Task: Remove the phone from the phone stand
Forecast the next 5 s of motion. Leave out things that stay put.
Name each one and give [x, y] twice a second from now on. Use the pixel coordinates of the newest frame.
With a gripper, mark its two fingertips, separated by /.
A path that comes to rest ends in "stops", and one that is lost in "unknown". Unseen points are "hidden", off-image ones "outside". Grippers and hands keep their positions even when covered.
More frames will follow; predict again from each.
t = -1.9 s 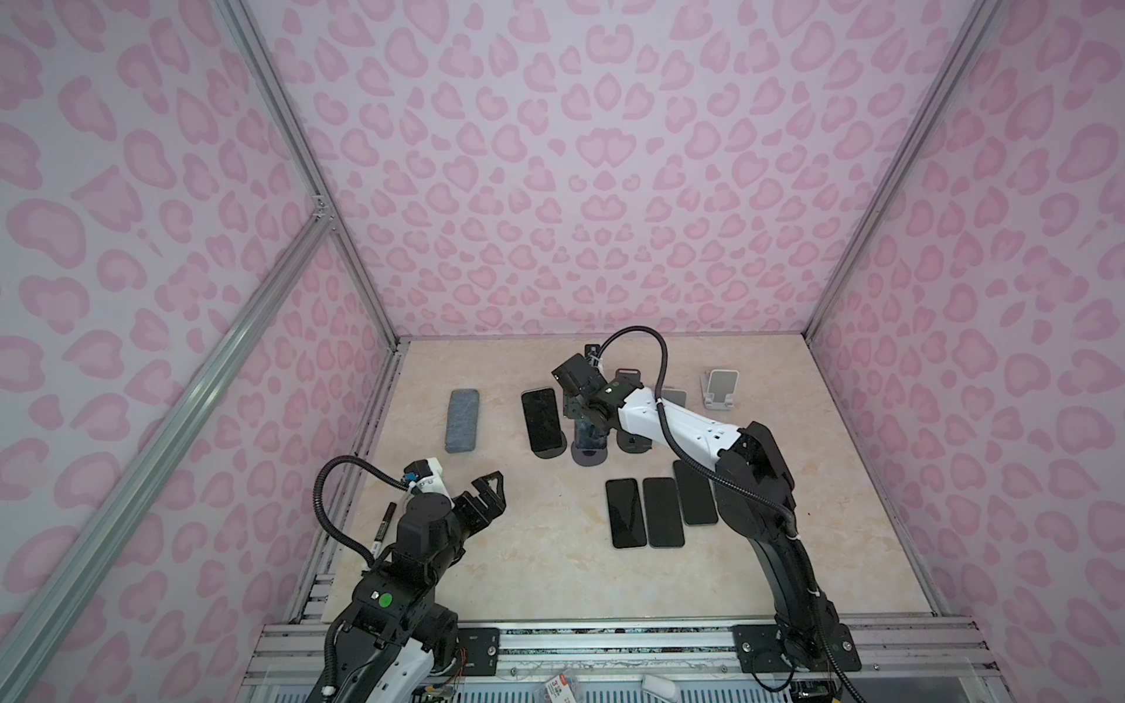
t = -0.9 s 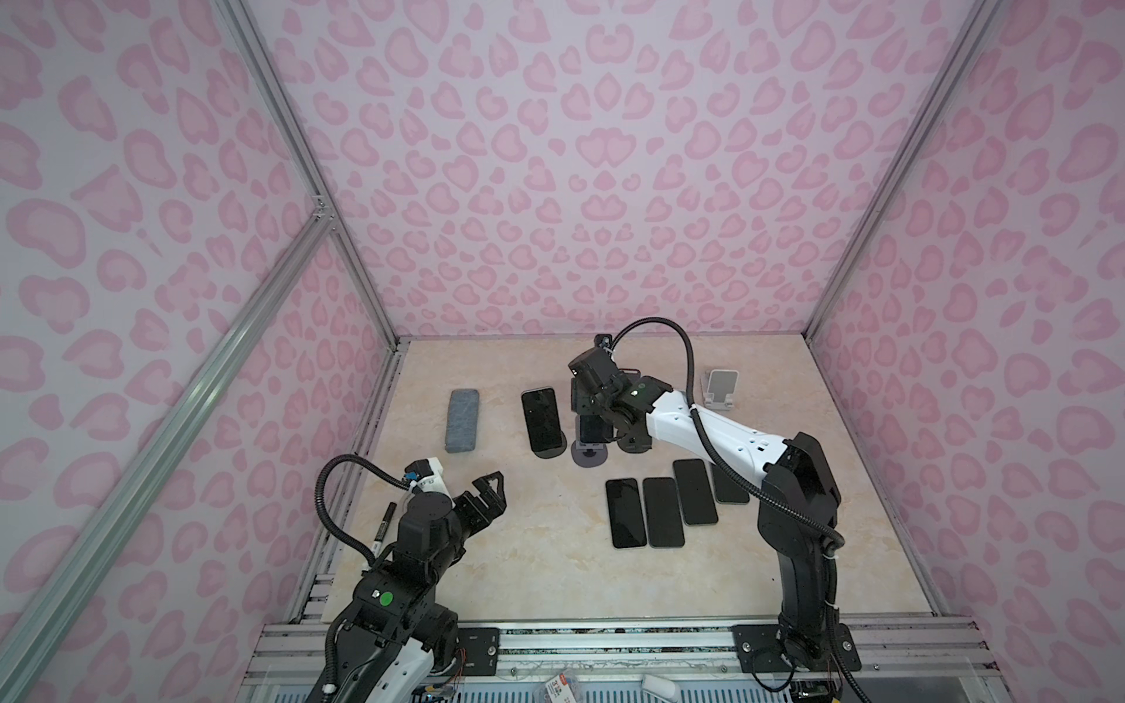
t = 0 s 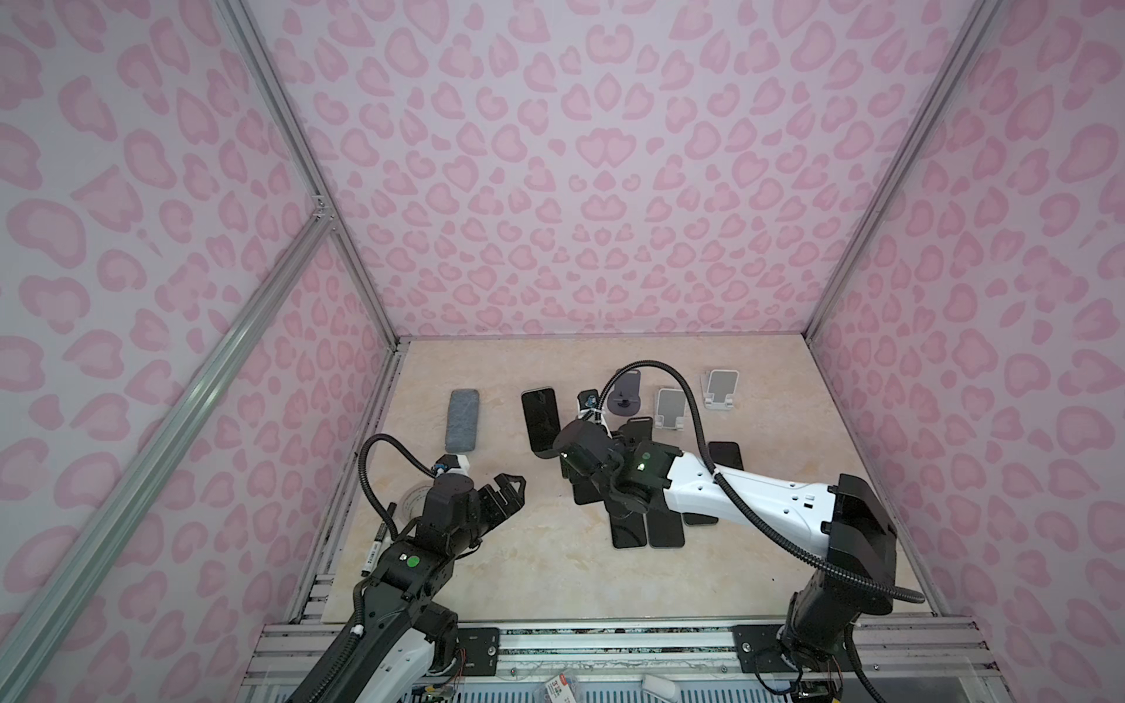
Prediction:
black smartphone: [585, 469] [583, 491] [583, 509] [586, 517] [587, 524] [585, 524] [584, 519] stops
robot's right gripper: [566, 445]/[601, 438] [561, 470]/[596, 466] [564, 487]/[598, 486] [568, 496]/[601, 494] stops

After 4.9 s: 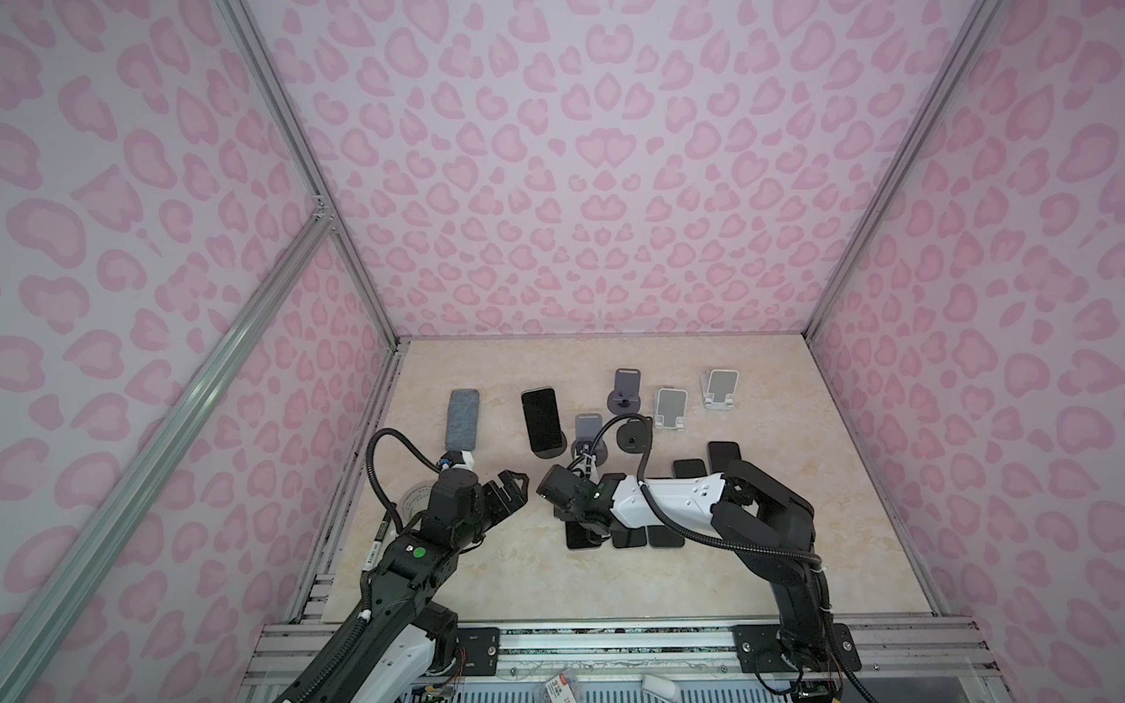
robot's left gripper: [494, 501]/[526, 478] [494, 495]/[527, 472] [496, 470]/[529, 449] [516, 442]/[554, 426] [517, 416]/[562, 405] [519, 415]/[563, 405] [522, 421]/[565, 412] [521, 417]/[563, 408] stops
robot's right gripper: [562, 497]/[596, 496] [561, 490]/[596, 489] [623, 438]/[661, 439] [669, 439]/[702, 447] [672, 433]/[707, 441] [683, 442]/[719, 450] [684, 442]/[721, 450] [683, 444]/[719, 452] [681, 446]/[717, 453] [681, 445]/[717, 452] [672, 448]/[707, 454]

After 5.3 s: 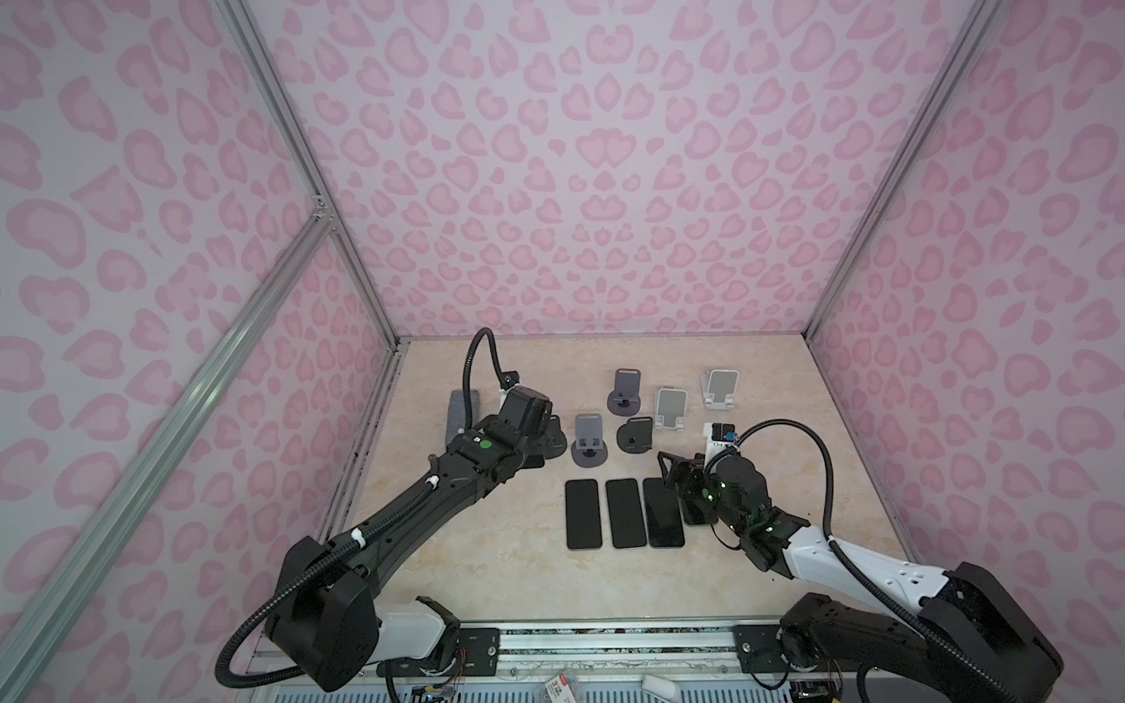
black smartphone: [527, 438] [533, 485] [534, 505] [534, 517] stops
robot's left gripper: [506, 428]/[543, 424] [515, 475]/[551, 472] [519, 495]/[555, 495] [520, 505]/[555, 505] stops

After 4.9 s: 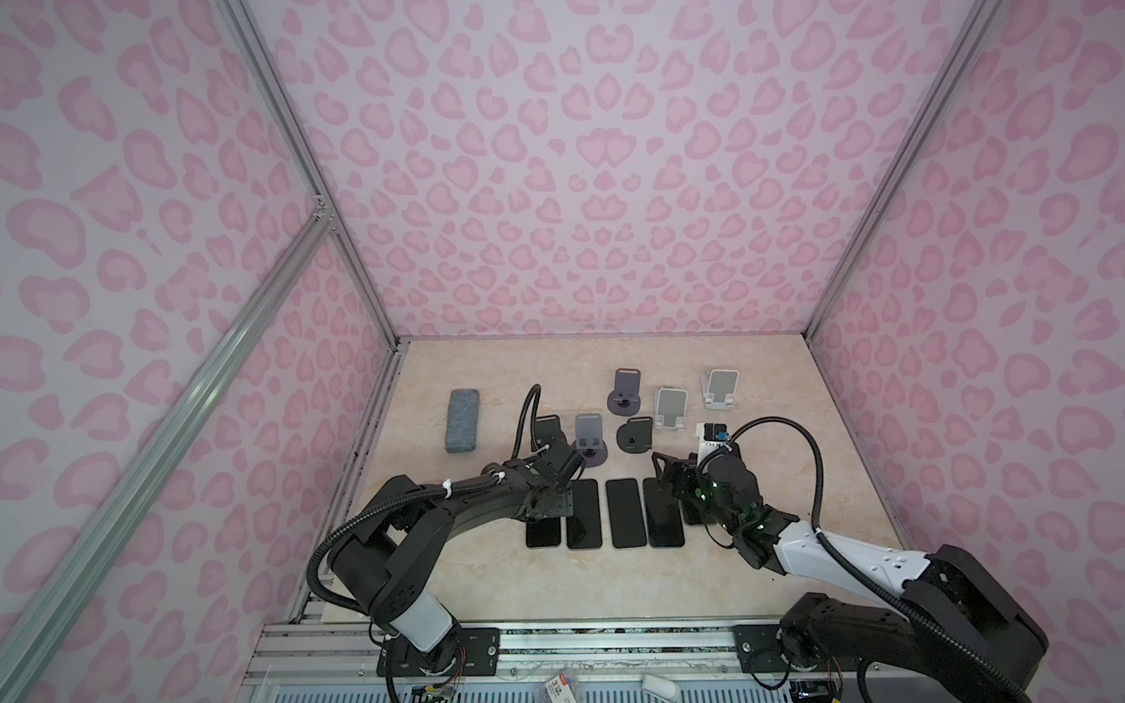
robot's left gripper: [526, 503]/[561, 502] [527, 482]/[569, 481] [500, 430]/[551, 430] [457, 439]/[511, 433] [439, 443]/[493, 429] [439, 439]/[490, 436] [431, 447]/[475, 443] [436, 432]/[479, 430] stops
robot's right gripper: [654, 455]/[688, 456] [654, 455]/[688, 456] [668, 456]/[705, 456] [683, 415]/[730, 418] [700, 420]/[747, 426] [706, 417]/[753, 420] [710, 419]/[757, 423] [708, 421]/[755, 425] [731, 440]/[780, 440] [750, 429]/[799, 437] [756, 424]/[803, 435]

